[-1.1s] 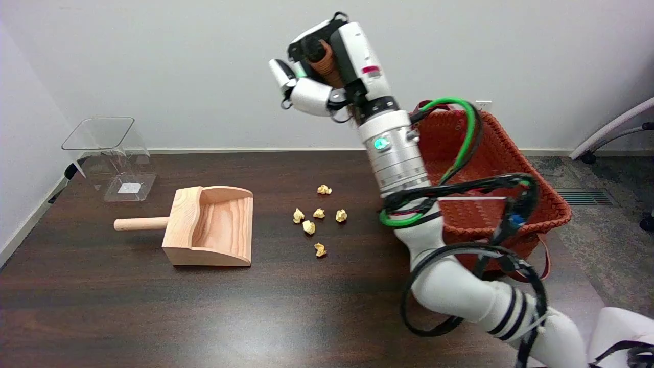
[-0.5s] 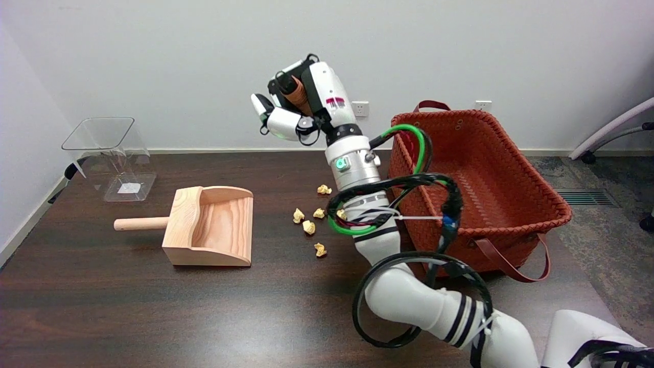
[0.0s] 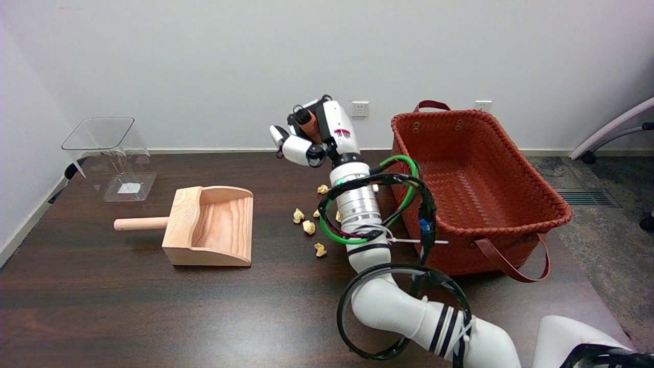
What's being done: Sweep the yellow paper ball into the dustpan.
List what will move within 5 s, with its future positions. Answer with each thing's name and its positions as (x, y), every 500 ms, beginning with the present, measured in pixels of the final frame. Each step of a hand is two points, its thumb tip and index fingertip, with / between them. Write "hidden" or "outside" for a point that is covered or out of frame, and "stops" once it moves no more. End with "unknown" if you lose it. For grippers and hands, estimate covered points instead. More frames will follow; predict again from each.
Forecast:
brown hand broom: (335, 188) (340, 203) (335, 208) (323, 212) (297, 208) (273, 203) (256, 199) (240, 195) (242, 184) (259, 175) (279, 167)
yellow paper ball: (298, 216) (298, 216) (298, 216) (298, 216) (279, 215) (266, 216) hidden (201, 223) stops
yellow paper ball: (319, 214) (319, 214) (318, 214) (316, 214) hidden hidden hidden (199, 232) stops
yellow paper ball: (341, 216) (341, 216) hidden hidden hidden hidden hidden (207, 233) stops
yellow paper ball: (309, 227) (309, 227) (309, 227) (309, 227) (287, 223) (271, 222) hidden (197, 238) stops
yellow paper ball: (320, 249) (320, 249) (320, 249) (320, 249) hidden hidden hidden (203, 238) stops
white five-fingered robot hand: (273, 128)/(294, 125) (286, 144)/(306, 142) (282, 150)/(302, 148) (271, 151)/(289, 152) (243, 146)/(262, 149) (223, 139)/(241, 143) (210, 129)/(231, 136) (203, 119)/(224, 128) (198, 113)/(217, 118) (199, 112)/(214, 111) (216, 107)/(228, 103)

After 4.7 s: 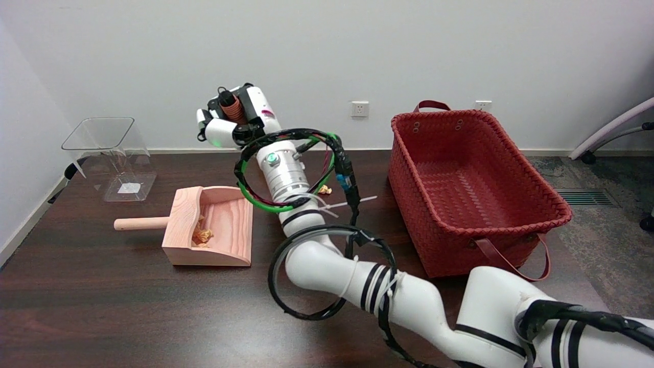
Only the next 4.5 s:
brown hand broom: (266, 173) (287, 164) (308, 173) (328, 183) (333, 195) (313, 201) (294, 203) (273, 205) (252, 206) (240, 206)
yellow paper ball: (324, 189) hidden hidden hidden (324, 189) hidden hidden hidden hidden (212, 224)
white five-fingered robot hand: (200, 112)/(214, 108) (227, 103)/(237, 99) (251, 114)/(261, 111) (276, 124)/(286, 122) (285, 136)/(295, 134) (267, 144)/(278, 143) (251, 140)/(264, 142) (237, 137)/(252, 140) (223, 134)/(239, 138) (215, 133)/(231, 137)

